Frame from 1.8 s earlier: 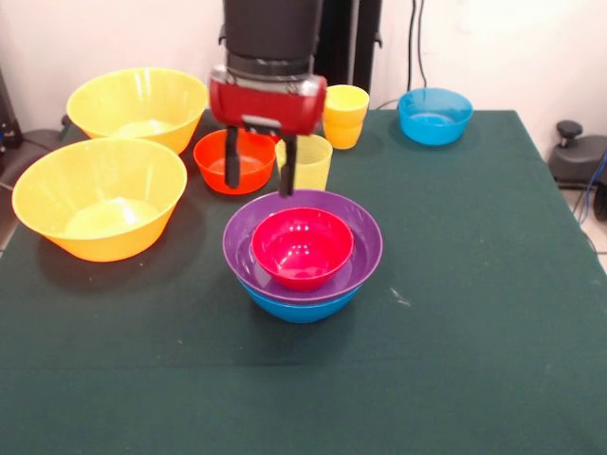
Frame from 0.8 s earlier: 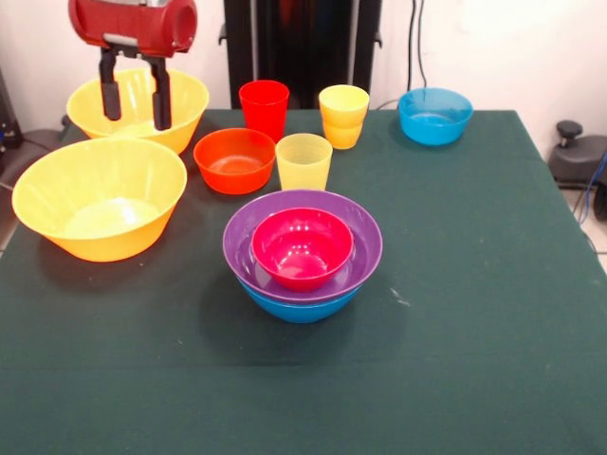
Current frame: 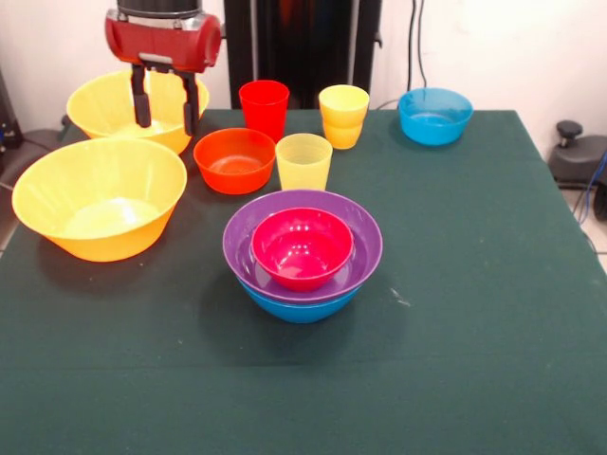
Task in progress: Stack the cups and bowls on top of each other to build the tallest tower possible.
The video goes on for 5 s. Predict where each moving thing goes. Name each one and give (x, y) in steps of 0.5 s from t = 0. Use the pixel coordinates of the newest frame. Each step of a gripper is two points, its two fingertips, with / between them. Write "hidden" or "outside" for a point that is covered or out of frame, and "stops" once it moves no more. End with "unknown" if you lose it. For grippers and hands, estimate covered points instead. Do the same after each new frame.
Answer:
gripper: (190, 134)/(155, 128) (201, 147)/(166, 143) (223, 166)/(188, 162) (239, 184)/(205, 181) (239, 188)/(205, 186) (230, 188)/(196, 185) (215, 186)/(181, 183) (195, 184)/(162, 180) (198, 181)/(166, 178) (244, 167)/(211, 166) (253, 169)/(220, 168)

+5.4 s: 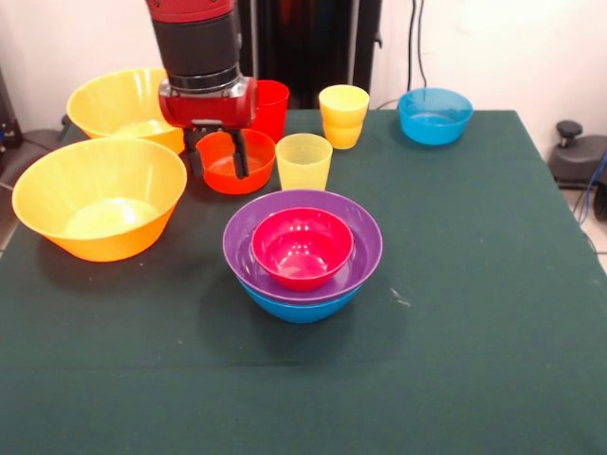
gripper: (240, 178)/(208, 177) (238, 184)/(205, 183) (237, 186)/(203, 185) (219, 180)/(186, 179) (207, 181)/(174, 179) (203, 180)/(170, 179) (202, 180)/(169, 179) (202, 180)/(170, 178) (197, 164)/(164, 161) (174, 145)/(147, 135) (170, 132)/(152, 118)

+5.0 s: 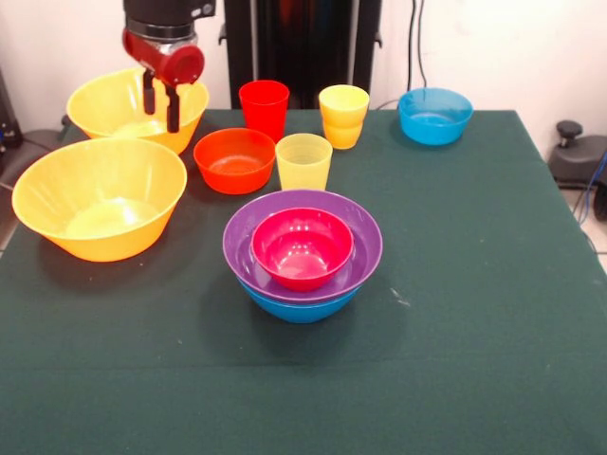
gripper: (174, 128)/(158, 114) (196, 123)/(180, 108) (211, 124)/(196, 108) (229, 139)/(216, 122) (247, 148)/(235, 130) (239, 160)/(228, 143) (236, 175)/(225, 158) (234, 182)/(223, 165) (222, 180)/(212, 164) (228, 170)/(219, 155) (239, 165)/(230, 151)

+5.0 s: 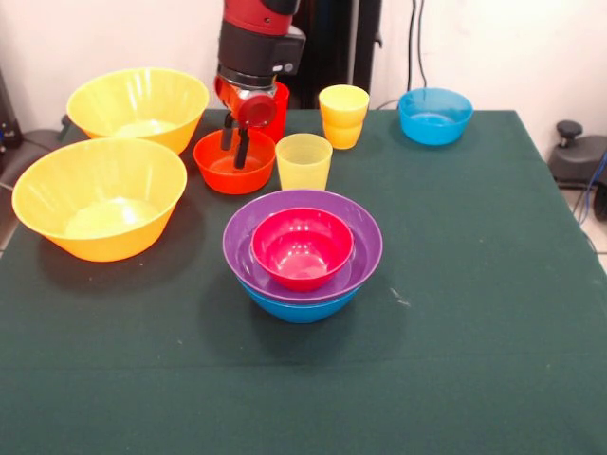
gripper: (237, 165)/(227, 151) (242, 166)/(232, 152) (242, 173)/(233, 159) (253, 179)/(243, 165) (248, 179)/(239, 166) (251, 176)/(241, 163) (260, 167)/(250, 152) (251, 176)/(241, 161) (242, 184)/(232, 168) stops

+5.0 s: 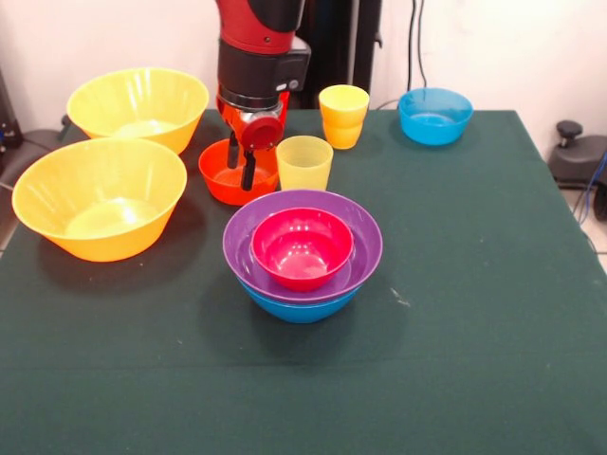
small orange bowl: (241, 171) (241, 171) (241, 171) (241, 171) (237, 170) (235, 168) (232, 166) (231, 165) (231, 159) (228, 150) (228, 148)
gripper: (243, 186)/(233, 170) (242, 187)/(232, 170) (228, 192)/(219, 176) (223, 196)/(213, 181) (220, 201)/(211, 186) (224, 201)/(214, 186) (231, 197)/(222, 183) (231, 197)/(223, 182) (234, 189)/(226, 174) (244, 177)/(236, 162) (248, 174)/(239, 159)

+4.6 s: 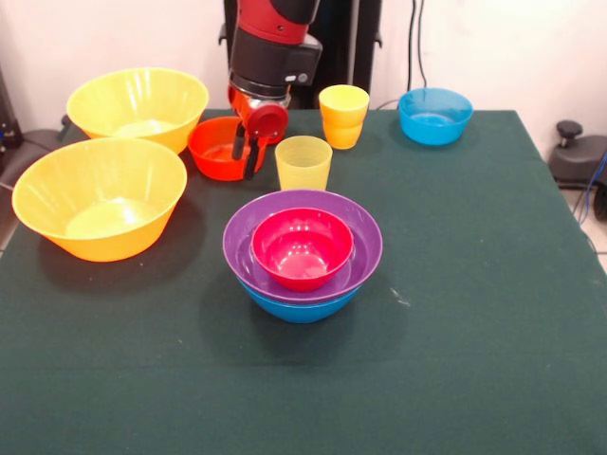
gripper: (245, 176)/(237, 161) (248, 174)/(240, 159) (246, 169)/(238, 154) (252, 160)/(244, 144) (228, 160)/(222, 144) (218, 161)/(213, 145) (223, 167)/(217, 152) (233, 174)/(226, 158) (237, 171)/(231, 156) (237, 170)/(231, 157) (234, 163)/(234, 163)

